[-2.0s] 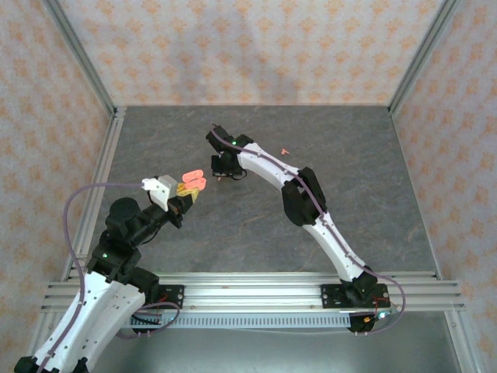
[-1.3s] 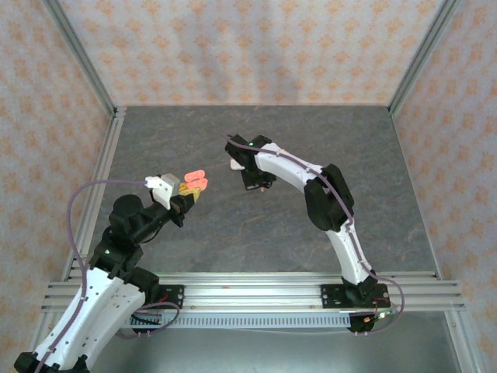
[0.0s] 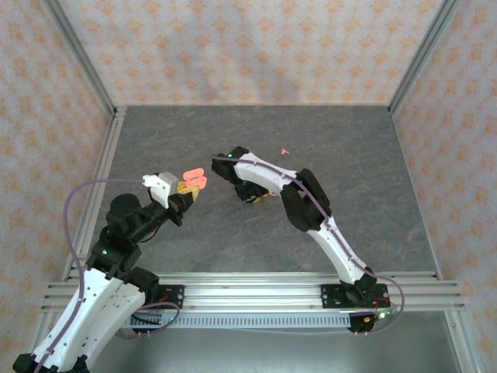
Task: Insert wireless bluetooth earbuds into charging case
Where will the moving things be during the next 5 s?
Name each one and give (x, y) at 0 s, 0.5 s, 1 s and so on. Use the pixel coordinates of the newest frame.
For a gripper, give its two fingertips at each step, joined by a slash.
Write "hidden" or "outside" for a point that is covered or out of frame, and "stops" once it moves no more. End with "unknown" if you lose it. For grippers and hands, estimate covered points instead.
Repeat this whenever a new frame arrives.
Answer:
pink charging case: (195, 179) (216, 186) (219, 183) (217, 178) (217, 178) (217, 178) (225, 173) (234, 168) (239, 162) (241, 154) (242, 148)
pink earbud: (272, 193) (272, 193) (272, 193) (272, 193) (272, 193) (273, 194) hidden hidden hidden hidden (243, 143)
robot's left gripper: (192, 184)/(194, 186) (213, 189)/(214, 191) (218, 186)/(219, 188) (214, 182)/(215, 184) (214, 182)/(215, 184) (214, 182)/(216, 183) (215, 183)/(216, 185) (223, 177)/(225, 179) (239, 159)/(240, 160) (242, 155)/(243, 156) (241, 151)/(243, 152)
robot's right gripper: (258, 202)/(263, 198) (255, 192)/(261, 190) (269, 189)/(280, 187) (263, 195)/(274, 192) (262, 193)/(272, 190) (266, 194)/(272, 191) (268, 192)/(272, 191) (266, 158)/(270, 158) (266, 141)/(271, 141) (251, 137)/(254, 138) (240, 141)/(243, 142)

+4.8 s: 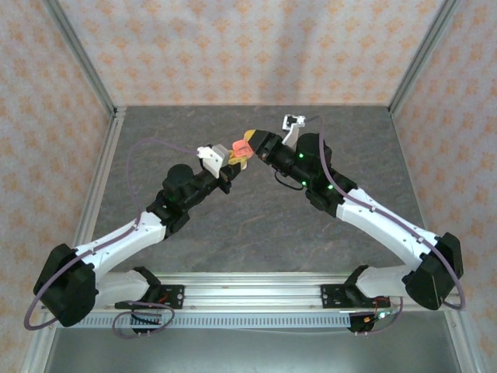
pink charging case: (242, 149) (241, 147) (241, 145) (240, 145) (240, 145) (239, 145) (240, 146) (240, 148) (241, 150) (235, 155) (229, 161)
pink earbud: (246, 140) (239, 146) (237, 149) (237, 149) (237, 149) (237, 149) (237, 149) (237, 151) (238, 152) (232, 158) (226, 164)
robot's left gripper: (241, 153)/(242, 154) (241, 151)/(243, 152) (240, 150)/(241, 151) (239, 150)/(241, 151) (239, 150)/(241, 151) (238, 150)/(240, 151) (238, 150)/(240, 151) (239, 152)/(241, 154) (239, 154)/(241, 155) (238, 152)/(239, 153) (227, 162)/(229, 164)
robot's right gripper: (244, 138)/(247, 139) (240, 144)/(242, 145) (236, 148)/(238, 149) (241, 146)/(243, 147) (241, 144)/(244, 145) (239, 144)/(242, 145) (237, 145)/(240, 145) (238, 148)/(241, 150) (237, 151)/(244, 153) (240, 150)/(251, 150) (267, 134)/(282, 133)

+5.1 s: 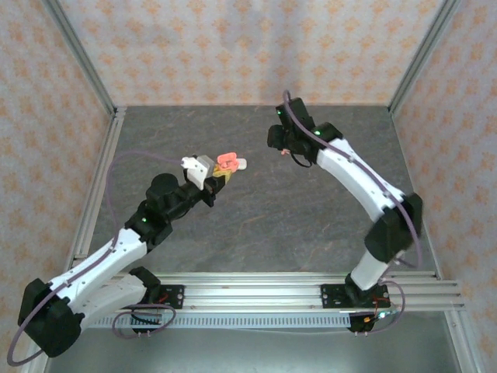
pink charging case: (228, 162) (224, 175) (227, 178) (229, 177) (226, 179) stops
pink earbud: (224, 166) (221, 178) (224, 180) (225, 179) (223, 181) stops
pink earbud: (284, 152) (284, 152) (284, 152) hidden hidden hidden hidden hidden (280, 202) (278, 204) (276, 206)
robot's left gripper: (225, 167)/(227, 168) (221, 179)/(222, 180) (225, 182)/(226, 184) (225, 181)/(227, 183) (221, 181)/(222, 183) (220, 184)/(222, 185) stops
robot's right gripper: (270, 140)/(284, 139) (272, 148)/(283, 145) (277, 153)/(286, 151) (279, 157)/(284, 155) (279, 160)/(282, 159) (285, 182)/(287, 181) (271, 205)/(278, 205) (276, 186)/(280, 186) (281, 196)/(284, 196) (277, 207)/(280, 207) (278, 203)/(285, 203)

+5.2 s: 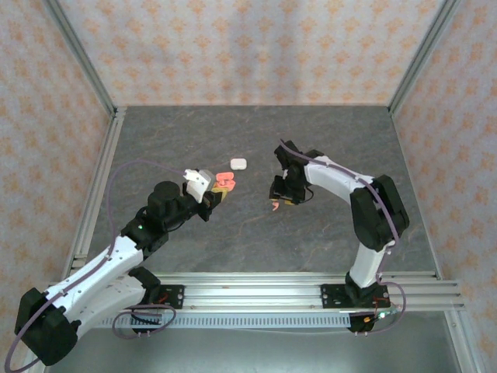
pink charging case: (225, 182) (225, 181) (225, 181) (227, 181) (230, 182) (235, 184) (237, 183) (238, 181) (238, 180) stops
pink earbud: (222, 183) (222, 183) (221, 183) (223, 183) (226, 183) (231, 185) (233, 183) (234, 182) (234, 181) stops
pink earbud: (276, 206) (275, 206) (274, 206) hidden hidden (256, 173) (250, 175) (245, 178) stops
robot's left gripper: (222, 185)/(223, 186) (221, 185)/(223, 186) (221, 185)/(223, 187) (221, 185)/(223, 186) (226, 186)/(228, 187) (231, 188)/(233, 190) (234, 186)/(235, 188) (235, 184)/(236, 186) stops
robot's right gripper: (272, 202)/(283, 203) (269, 208)/(278, 208) (271, 207)/(276, 207) (271, 202)/(274, 201) (264, 184)/(266, 183) (259, 169)/(260, 168) (248, 177)/(249, 176) (247, 180)/(248, 178) (244, 182)/(245, 180) (243, 185)/(246, 179) (241, 193)/(246, 183)

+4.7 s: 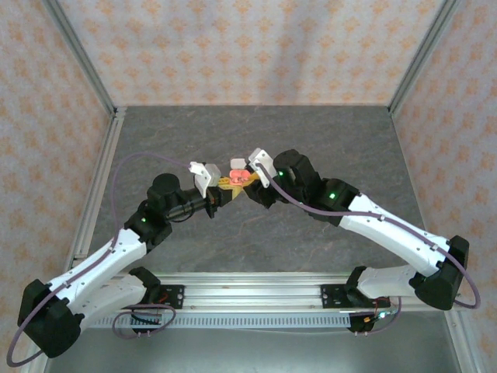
pink charging case: (240, 179) (239, 177) (239, 176) (239, 177) (240, 178) (239, 179) (236, 189) (234, 204) (228, 212) (224, 214) (224, 214)
robot's left gripper: (236, 182)/(237, 184) (236, 181)/(238, 182) (235, 179)/(237, 181) (236, 181)/(237, 182) (236, 181)/(237, 183) (237, 178)/(238, 180) (232, 187)/(234, 188) (232, 206)/(233, 207) (219, 205)/(229, 209) (175, 173)/(203, 180) (128, 176)/(158, 171)
robot's right gripper: (243, 189)/(247, 182) (239, 195)/(247, 181) (244, 181)/(255, 165) (239, 164)/(246, 161) (232, 170)/(234, 169) (239, 171)/(240, 169) (267, 164)/(281, 161) (290, 176)/(319, 174) (308, 174)/(338, 173) (330, 168)/(360, 169) (334, 174)/(362, 176)

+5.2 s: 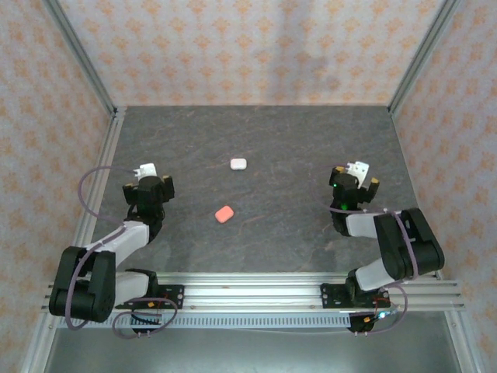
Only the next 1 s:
robot's left gripper: (133, 181)/(162, 177) (152, 175)/(179, 175) (151, 173)/(178, 173)

